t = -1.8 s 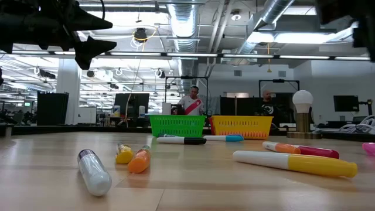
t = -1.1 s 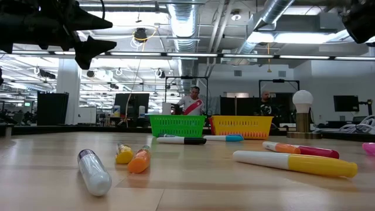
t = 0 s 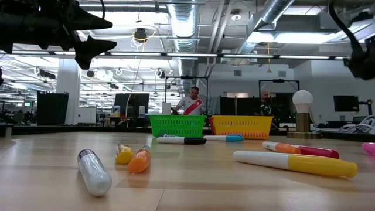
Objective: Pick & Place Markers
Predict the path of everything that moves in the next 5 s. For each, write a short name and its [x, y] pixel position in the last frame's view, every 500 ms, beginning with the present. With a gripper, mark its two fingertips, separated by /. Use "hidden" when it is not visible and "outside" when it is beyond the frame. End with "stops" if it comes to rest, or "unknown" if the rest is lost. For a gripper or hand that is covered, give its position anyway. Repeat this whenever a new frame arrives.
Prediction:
pink-capped marker: hidden hidden hidden hidden [316, 57] [284, 50] [231, 39] [177, 27] [150, 28] [145, 25] [144, 25]
robot's left gripper: [118, 44]/[112, 26] [118, 44]/[112, 26] [118, 44]/[112, 26] [118, 43]/[112, 24] [118, 41]/[112, 22] [118, 40]/[113, 17] [121, 40]/[116, 15] [140, 41]/[138, 17] [145, 37]/[143, 13] [145, 37]/[143, 13] [154, 39]/[154, 15]
robot's right gripper: outside outside outside outside [349, 84]/[352, 86] [246, 35]/[247, 38] [202, 27]/[203, 30] [170, 23]/[170, 27] [146, 21]/[147, 25] [144, 19]/[144, 23] [144, 17]/[144, 21]

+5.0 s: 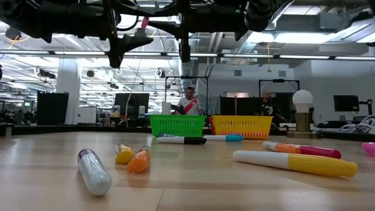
pink-capped marker: [144, 25] [144, 25] [144, 28] [144, 29] [146, 34] [153, 43] [160, 53] [173, 73] [174, 97] [173, 112] [171, 115]
robot's left gripper: [154, 39]/[154, 15] [155, 34]/[154, 18] [155, 26]/[154, 22] [154, 26]/[154, 21] [154, 31]/[154, 27] [155, 41]/[155, 37] [167, 52]/[167, 49] [183, 69]/[184, 67] [182, 94]/[183, 93] [183, 110]/[184, 109] [177, 115]/[178, 114]
robot's right gripper: [144, 17]/[144, 21] [144, 16]/[144, 20] [144, 16]/[144, 20] [147, 9]/[146, 18] [157, 19]/[156, 33] [199, 38]/[200, 47] [240, 27]/[239, 35] [261, 25]/[260, 34] [262, 31]/[262, 39] stops

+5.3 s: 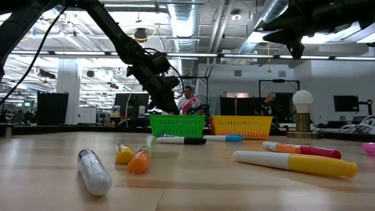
robot's left gripper: [176, 115]/[178, 114] [173, 117]/[175, 116] [173, 117]/[176, 115] [174, 103]/[179, 98] [182, 28]/[184, 17] outside outside [160, 11]/outside [161, 13]/outside stops
robot's right gripper: [262, 31]/[262, 39] [262, 31]/[262, 39] [262, 29]/[261, 37] [261, 28]/[261, 37] [261, 28]/[261, 37] [263, 10]/[260, 21] [264, 36]/[261, 46] [349, 74]/[348, 81] outside outside outside

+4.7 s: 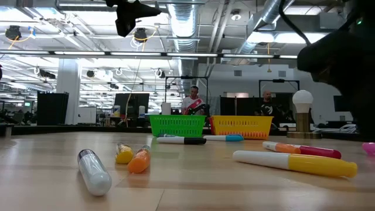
pink-capped marker: [374, 149] [374, 149] [374, 149] [374, 149] [374, 149] [340, 95] [240, 19] hidden hidden hidden hidden
robot's left gripper: [162, 13]/outside [162, 12]/outside [162, 12]/outside [162, 12]/outside [162, 12]/outside [162, 12]/outside outside outside outside outside outside
robot's right gripper: [373, 136]/outside outside outside outside outside [351, 91]/[353, 93] [244, 22]/[244, 24] outside/[205, 1] outside stops

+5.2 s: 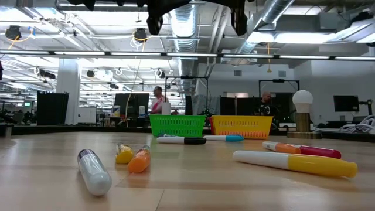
pink-capped marker: hidden hidden hidden hidden hidden [193, 1] [189, 29] [186, 42] [191, 89] [185, 107] hidden
robot's left gripper: outside outside [198, 2]/outside outside outside outside [192, 29]/[193, 26] [188, 43]/[188, 41] [191, 87]/[192, 87] [185, 111]/[186, 111] [183, 115]/[184, 114]
robot's right gripper: outside outside outside outside outside outside/[201, 13] [219, 21]/[220, 34] [240, 18]/[243, 27] [262, 24]/[264, 30] [267, 30]/[270, 36] [267, 30]/[270, 36]

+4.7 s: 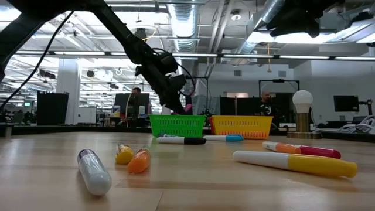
robot's left gripper: [184, 114]/[185, 114] [183, 115]/[183, 115] [183, 115]/[184, 114] [188, 60]/[190, 57] [179, 9]/[180, 3] [164, 33]/[165, 24] [171, 22]/[171, 12] [171, 21]/[172, 11] [171, 25]/[171, 16] [155, 22]/[154, 12] [141, 19]/[140, 9]
robot's right gripper: [267, 30]/[270, 36] [267, 30]/[270, 36] [267, 30]/[270, 36] [267, 30]/[270, 36] [266, 29]/[269, 35] [266, 29]/[269, 35] [253, 16]/[253, 25] [247, 62]/[247, 68] [234, 85]/[233, 90] [241, 121]/[239, 121] [236, 131]/[235, 129]

